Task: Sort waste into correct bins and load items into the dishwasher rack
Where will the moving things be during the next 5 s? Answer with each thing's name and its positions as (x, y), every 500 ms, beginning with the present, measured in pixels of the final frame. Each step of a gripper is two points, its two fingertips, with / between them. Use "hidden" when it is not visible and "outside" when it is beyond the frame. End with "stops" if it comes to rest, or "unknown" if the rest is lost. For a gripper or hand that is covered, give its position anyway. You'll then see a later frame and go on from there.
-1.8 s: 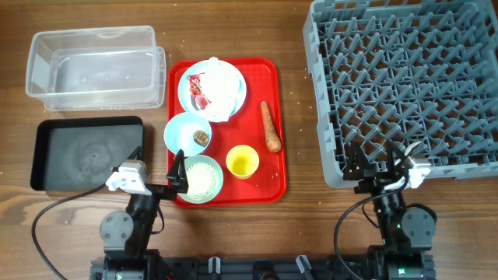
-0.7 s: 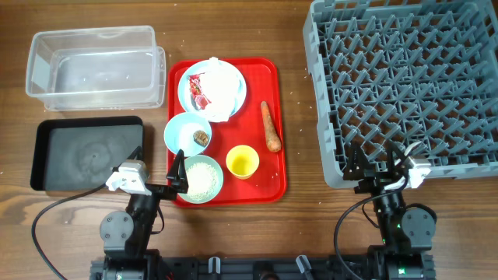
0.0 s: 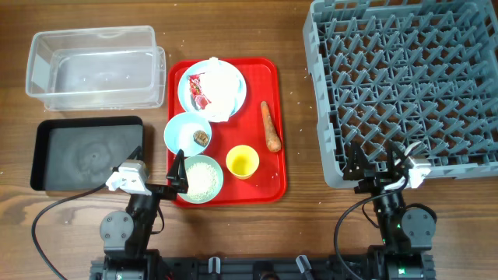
red wrapper: (198, 92) (198, 92) (198, 92) (198, 92) (198, 92) (198, 92) hidden hidden (159, 71) (88, 69) (75, 84)
large crumpled white napkin: (220, 82) (220, 82) (220, 82) (220, 82) (220, 82) (220, 82) (218, 81) (214, 77) (167, 49) (115, 43) (124, 68)
robot's left gripper: (141, 147)/(180, 151) (145, 143)/(183, 150) (144, 130)/(184, 137) (151, 128)/(189, 116) (149, 114)/(186, 103) (176, 57)/(211, 57) (200, 84)/(231, 91) (215, 88)/(215, 88) (168, 27)/(168, 27) (83, 48)/(95, 41) (93, 64)/(126, 47)
robot's right gripper: (354, 142)/(388, 143) (354, 141)/(382, 140) (346, 133)/(382, 121) (326, 116)/(358, 106) (321, 120)/(350, 108) (321, 120)/(350, 109) (319, 121)/(348, 114) stops

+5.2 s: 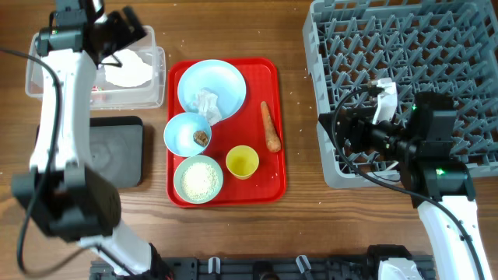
small crumpled white tissue: (208, 106) (208, 106) (208, 107) (208, 108) (209, 109) (162, 96) (116, 84) (101, 80) (107, 83) stops
robot's left gripper: (111, 41)/(145, 21) (202, 53)/(239, 42) (217, 46)/(254, 47) (200, 80)/(232, 80) (198, 99)/(211, 97) (207, 74)/(207, 74) (101, 51)/(115, 41) (102, 63)/(132, 42) (97, 59)/(123, 35) (143, 63)/(167, 40) (207, 82)/(246, 76)

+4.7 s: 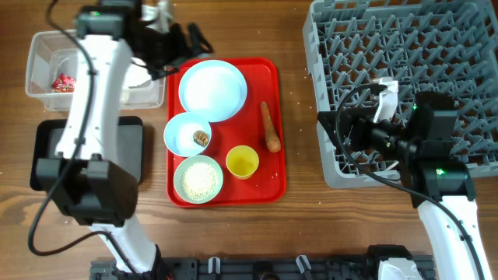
light blue bowl: (188, 134) (188, 134) (188, 134) (188, 134) (188, 135) (158, 137) (123, 138) (103, 136) (107, 127) (181, 127) (206, 132)
brown food scrap: (201, 138) (201, 138) (201, 138) (201, 138) (201, 139) hidden hidden hidden (74, 182) stops
robot's left gripper: (183, 69)/(216, 53) (214, 91)/(249, 88) (209, 128)/(231, 126) (210, 133)/(217, 132) (210, 136)/(210, 136) (177, 121)/(177, 121) (113, 131)/(113, 131) (97, 126)/(97, 126) (101, 118)/(101, 118) (186, 117)/(187, 117) (199, 126)/(212, 128)
robot's right gripper: (319, 116)/(345, 113) (320, 128)/(347, 126) (322, 129)/(350, 127) (323, 128)/(352, 127) (324, 128)/(354, 127) stops

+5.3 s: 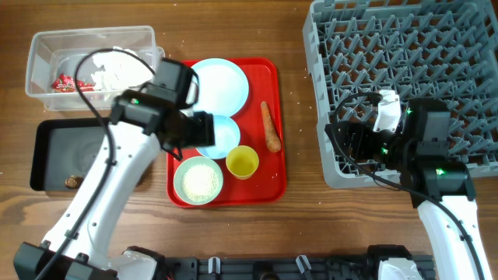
light blue bowl: (217, 136) (217, 136) (217, 136) (217, 136) (217, 136) (217, 136) (222, 135) (230, 133) stops
pale green bowl: (198, 180) (198, 180) (198, 180) (198, 180) (198, 180) (198, 180) (189, 165) (172, 138) (132, 129) (110, 128) (109, 129)
white rice: (200, 180) (200, 180) hidden (200, 180) (200, 180) (200, 180) (190, 167) (172, 141) (128, 136) (105, 140) (106, 161)
robot's left gripper: (186, 138)/(214, 136) (231, 174)/(262, 177) (216, 194)/(244, 199) (207, 187)/(227, 190) (211, 192)/(224, 195) (220, 187)/(221, 187) (222, 167)/(222, 167) (207, 127)/(207, 127) (134, 114)/(134, 114) (106, 115)/(106, 115) (99, 116)/(98, 116)

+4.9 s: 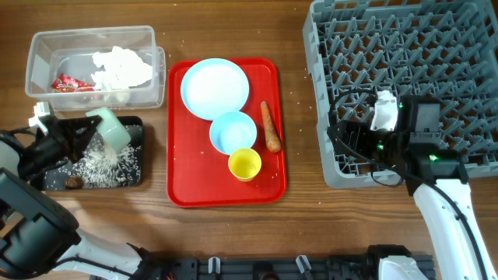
pale green bowl: (110, 130) (102, 125) (114, 124) (126, 123) (160, 89) (195, 56) (201, 82) (191, 132) (191, 158) (191, 169) (191, 169)
robot's left gripper: (100, 118)/(100, 118) (85, 115)/(85, 115) (85, 123)/(85, 123) (114, 113)/(114, 113) (173, 81)/(173, 81) (182, 3)/(182, 3) (232, 76)/(232, 76) (210, 139)/(210, 139) (211, 149)/(216, 149) (223, 143)/(242, 144) (232, 160)/(235, 161)

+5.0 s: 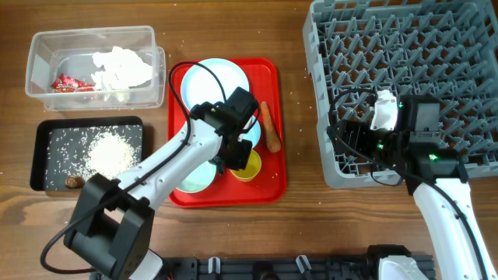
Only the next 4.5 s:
yellow cup: (244, 165) (265, 140) (272, 109) (279, 106) (292, 98) (326, 84) (373, 98) (362, 142) (354, 146) (353, 146)
robot's left gripper: (231, 160)/(235, 162) (256, 150)/(256, 150) (262, 103)/(262, 103) (263, 107)/(263, 107) (264, 107)/(266, 108) (244, 110)/(257, 107) (227, 115)/(248, 114) (223, 116)/(245, 114) (219, 117)/(245, 115) (218, 119)/(244, 117)
robot's right gripper: (329, 130)/(361, 133) (324, 125)/(352, 127) (302, 125)/(310, 99) (281, 135)/(282, 102) (277, 128)/(277, 105) (329, 93)/(337, 87) (369, 105)/(394, 111) (355, 140)/(380, 147) (343, 132)/(379, 139) (349, 141)/(358, 142)

